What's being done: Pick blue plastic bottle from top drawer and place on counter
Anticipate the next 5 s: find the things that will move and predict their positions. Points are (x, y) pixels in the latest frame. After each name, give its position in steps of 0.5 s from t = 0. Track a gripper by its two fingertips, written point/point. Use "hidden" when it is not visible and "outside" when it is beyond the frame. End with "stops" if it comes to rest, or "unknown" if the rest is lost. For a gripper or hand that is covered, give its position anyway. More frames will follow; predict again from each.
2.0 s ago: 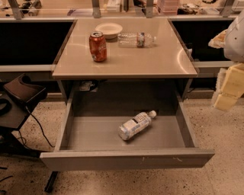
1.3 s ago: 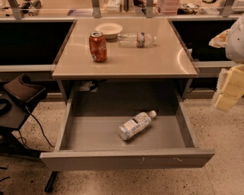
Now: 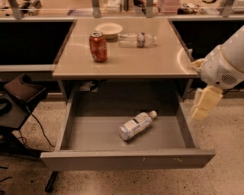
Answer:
blue plastic bottle with white label: (136, 125) (136, 125) (136, 125) (136, 125) (136, 125) (136, 125) (136, 125) (141, 127) (155, 132) stops
robot gripper with yellow fingers: (194, 122)/(190, 65) (152, 123)/(153, 75) (136, 124)/(139, 79) (132, 124)/(137, 80) (129, 124)/(134, 80) (130, 127)/(133, 83) (132, 131)/(132, 86) (125, 134)/(123, 91) (121, 137)/(114, 96) (123, 137)/(117, 98) (125, 137)/(120, 99)

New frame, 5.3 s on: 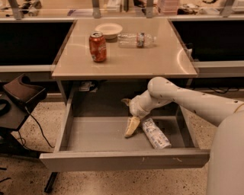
blue plastic bottle with white label: (155, 132) (155, 132) (155, 132) (155, 132) (155, 132) (156, 133) (159, 132) (161, 131) (161, 131) (162, 130) (167, 128)
robot gripper with yellow fingers: (126, 137)/(122, 101) (129, 136)/(126, 99) (132, 134)/(130, 98) (148, 131)/(150, 93) (152, 131)/(157, 94) (153, 134)/(160, 101) (151, 139)/(162, 109) (148, 141)/(161, 113) (148, 140)/(161, 115) (149, 136)/(161, 117) (151, 131)/(164, 119)

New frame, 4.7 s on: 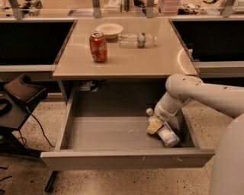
blue plastic bottle with white label: (164, 129) (168, 128) (185, 112) (207, 87) (230, 63) (211, 55) (184, 24) (165, 7) (154, 10) (156, 15) (153, 21)
robot gripper with yellow fingers: (149, 133)/(161, 120) (152, 130)/(165, 118) (168, 112)/(181, 98) (188, 86)/(203, 68) (209, 61)/(225, 39) (191, 52)/(207, 30) (166, 17)/(181, 0) (149, 0)/(164, 0) (141, 0)/(153, 0) (144, 5)/(155, 0) (142, 11)/(153, 5)

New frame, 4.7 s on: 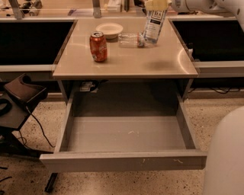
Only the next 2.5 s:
blue plastic bottle with white label: (156, 17) (151, 24) (145, 30) (142, 34) (144, 34) (145, 34)
robot gripper with yellow fingers: (145, 6)/(156, 0) (140, 13)/(152, 8) (136, 20)/(149, 15) (133, 24)/(148, 20) (134, 24)/(150, 21) (135, 24)/(152, 21)

